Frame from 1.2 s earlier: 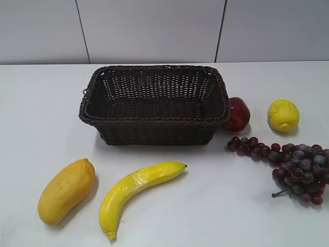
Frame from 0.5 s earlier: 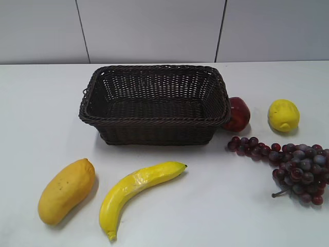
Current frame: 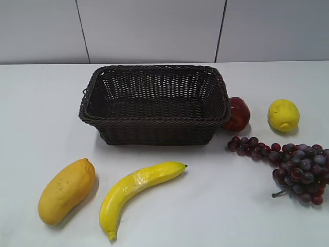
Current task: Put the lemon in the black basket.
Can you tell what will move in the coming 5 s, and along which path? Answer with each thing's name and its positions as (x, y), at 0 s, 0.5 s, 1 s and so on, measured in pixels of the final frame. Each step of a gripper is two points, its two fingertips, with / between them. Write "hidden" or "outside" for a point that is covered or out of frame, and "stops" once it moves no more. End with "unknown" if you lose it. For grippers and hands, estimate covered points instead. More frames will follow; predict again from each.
yellow lemon: (284, 115) (284, 115) (284, 114) (286, 106) (242, 60) (177, 54) (156, 89) (157, 106) stops
robot's right gripper: outside (324, 87)/outside (283, 98)/(308, 100) (275, 120)/(298, 123) (238, 58)/(259, 57) (152, 58)/(173, 52) (150, 109)/(169, 102) (153, 118)/(175, 110) (174, 62)/(199, 55) (267, 44)/(294, 43) (317, 79)/outside

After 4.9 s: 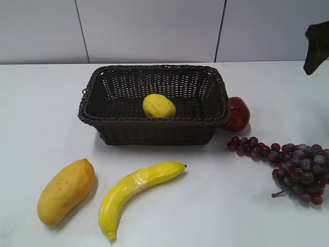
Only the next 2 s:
robot's right gripper: (309, 67)/outside outside outside outside outside

